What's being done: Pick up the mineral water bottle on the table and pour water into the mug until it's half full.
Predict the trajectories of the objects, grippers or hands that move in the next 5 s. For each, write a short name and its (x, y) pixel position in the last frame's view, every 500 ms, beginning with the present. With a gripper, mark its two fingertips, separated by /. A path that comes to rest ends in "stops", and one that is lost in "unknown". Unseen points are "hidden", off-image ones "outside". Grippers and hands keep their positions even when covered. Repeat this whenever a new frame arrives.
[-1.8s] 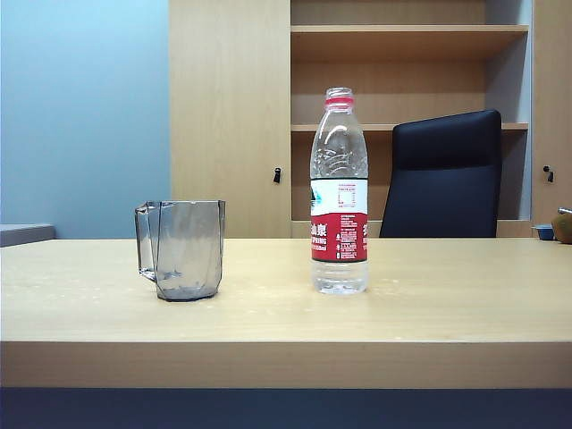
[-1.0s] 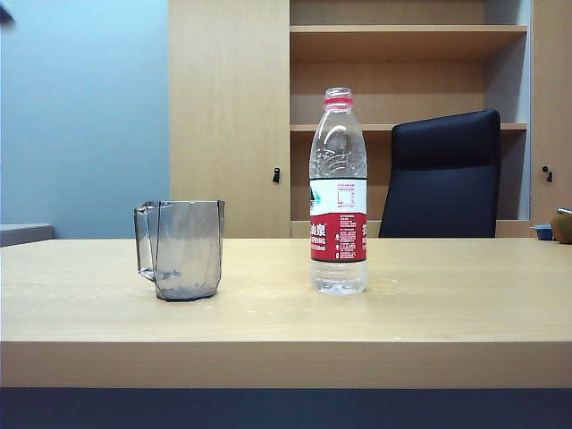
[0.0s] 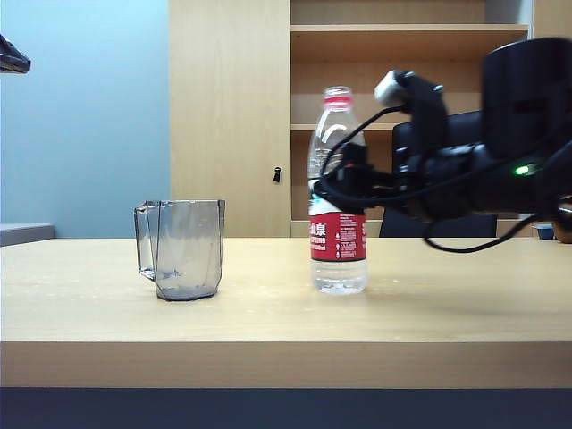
clear water bottle with red label: (338, 192) (332, 181) (326, 169) (319, 169) (321, 168) (323, 151) (325, 146) (316, 137) (311, 132) (306, 139) (317, 160)
robot's left gripper: (28, 63)/(28, 63) (25, 72)/(25, 72) (24, 79)/(24, 79) (15, 86)/(15, 86) (7, 90)/(7, 90) (11, 85)/(11, 85) stops
robot's right gripper: (318, 192)/(371, 200) (299, 216)/(344, 222) (302, 208)/(334, 203) (313, 205)/(323, 172) (341, 202)/(341, 166) (343, 177)/(342, 141) (350, 177)/(343, 141) (345, 164)/(335, 128) (339, 160)/(329, 123) (319, 176)/(333, 141) (307, 193)/(347, 189)

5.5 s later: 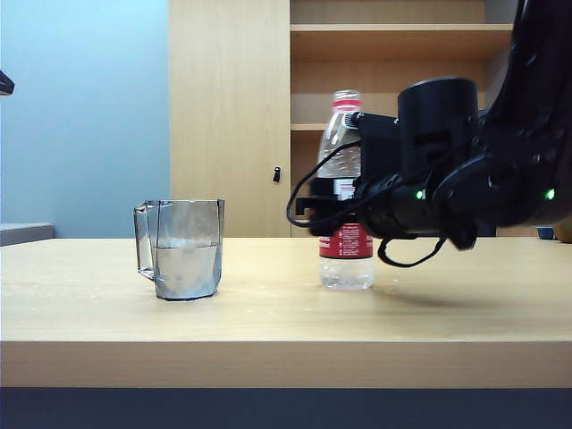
robot's left gripper: (12, 86)/(12, 86) (1, 60)/(1, 60) outside outside outside outside outside outside stops
robot's right gripper: (313, 217)/(361, 221) (317, 218)/(376, 222) (378, 150)/(449, 160) outside outside (459, 99)/(461, 100) (466, 146)/(468, 147) (466, 146)/(468, 147) (504, 120)/(506, 121) outside outside

